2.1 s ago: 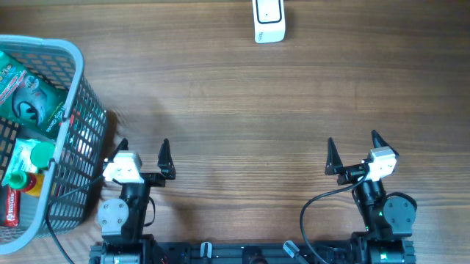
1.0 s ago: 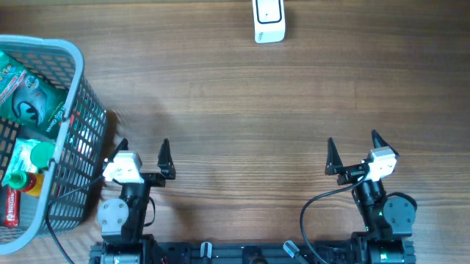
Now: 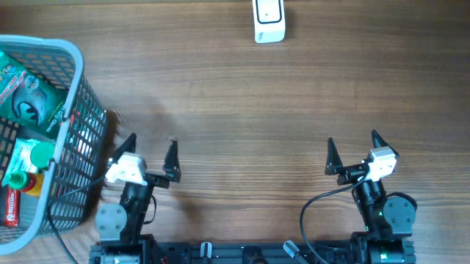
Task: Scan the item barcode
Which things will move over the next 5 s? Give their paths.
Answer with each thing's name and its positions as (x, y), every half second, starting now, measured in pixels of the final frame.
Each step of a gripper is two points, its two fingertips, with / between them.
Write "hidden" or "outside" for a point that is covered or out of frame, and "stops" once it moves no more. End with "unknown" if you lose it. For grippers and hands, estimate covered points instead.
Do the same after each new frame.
red and yellow sauce bottle with green cap: (29, 183) (29, 183) hidden (29, 183) (30, 183) (31, 183) (26, 174) (26, 95) (127, 60) (221, 94) (240, 113)
robot's left gripper: (135, 134)/(173, 141) (122, 113)/(167, 124) (103, 93)/(150, 92) (3, 122)/(30, 79) outside (31, 204)/(28, 167) (28, 190)/(27, 177) outside (124, 56)/(130, 44) (213, 95)/(227, 91) (233, 108)/(248, 106)

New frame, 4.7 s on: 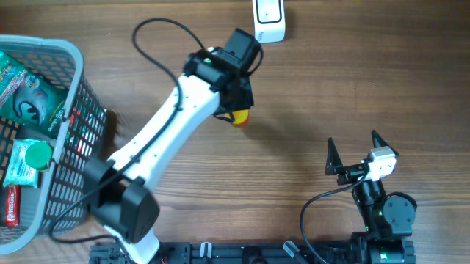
small jar with green lid: (40, 155) (40, 155) (40, 155) (40, 155) hidden (40, 155) (41, 155) (41, 152) (43, 129) (93, 55) (264, 79)
robot's left gripper: (228, 105)/(242, 102) (233, 107)/(249, 105) (231, 107)/(251, 105) (214, 102)/(251, 98) (19, 66)/(58, 24) (3, 161)/(9, 118) (38, 172)/(41, 135) (47, 167)/(49, 147) (20, 138)/(21, 115) (77, 46)/(85, 23) (261, 80)/(286, 80)

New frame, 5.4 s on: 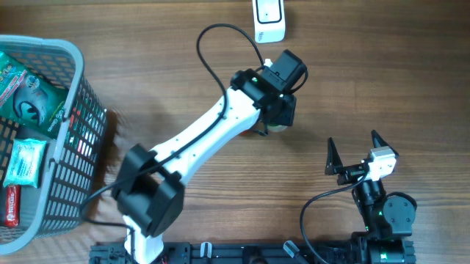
small jar with green lid: (277, 120) (280, 136) stops
green 3M gloves pack: (29, 97) (29, 97) (29, 97) (29, 97) (29, 97) (29, 97) (29, 97) (30, 96) (32, 90) (32, 70) (68, 45)
robot's left gripper: (267, 111)/(288, 114) (274, 131)/(293, 137) (281, 105)/(310, 114) (198, 68)/(238, 71) (13, 93)/(39, 55) (3, 113)/(21, 79) (9, 134)/(30, 106) (16, 130)/(38, 107) (41, 107)/(41, 107) outside (36, 51)/(36, 50)

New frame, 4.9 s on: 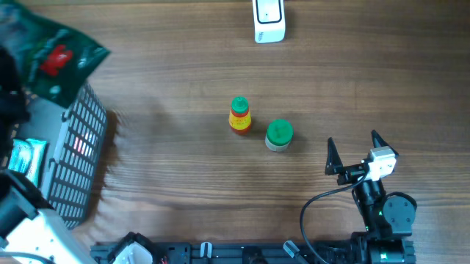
green 3M gloves pack: (38, 48) (157, 38) (313, 52) (332, 93) (331, 112) stops
robot's left gripper: (6, 57)/(7, 57) (160, 46)/(160, 46) (308, 64)/(308, 64) (319, 96)/(319, 96) (317, 98)/(325, 101) (321, 88)/(323, 89) (112, 41)/(120, 39) (2, 104)/(2, 101) (55, 139)/(57, 103) (73, 140)/(76, 111) (80, 126)/(80, 126)

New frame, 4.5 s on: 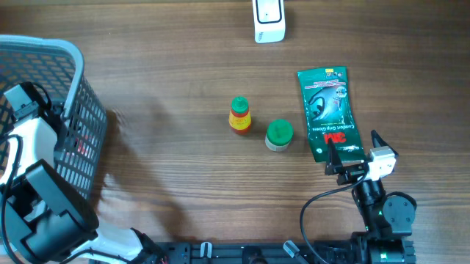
small red and white packet: (78, 145) (79, 142) (80, 139) (78, 134) (65, 124) (45, 105) (98, 94) (205, 126) hidden hidden hidden
robot's left gripper: (74, 140)/(77, 112) (79, 125)/(79, 125) (32, 115)/(36, 76) (63, 146)/(78, 115) (76, 141)/(84, 127) (37, 102)/(43, 92) (79, 70)/(86, 63) (212, 109)/(219, 108) (267, 137)/(272, 135) (254, 143)/(266, 135) (250, 145)/(267, 134)

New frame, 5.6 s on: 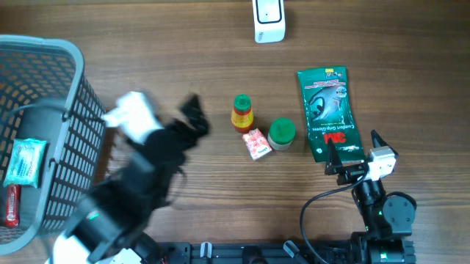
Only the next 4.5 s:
teal wipes pack: (25, 163) (25, 163) (25, 163) (25, 163) hidden hidden hidden (67, 53) (197, 74) (328, 95)
robot's left gripper: (163, 116)/(199, 98) (6, 111)/(27, 68) (34, 161)/(14, 125) (40, 168)/(23, 143) (39, 170)/(30, 155) (39, 170)/(39, 170) outside (72, 46)/(72, 46) (257, 62)/(257, 62) (319, 103)/(319, 103)

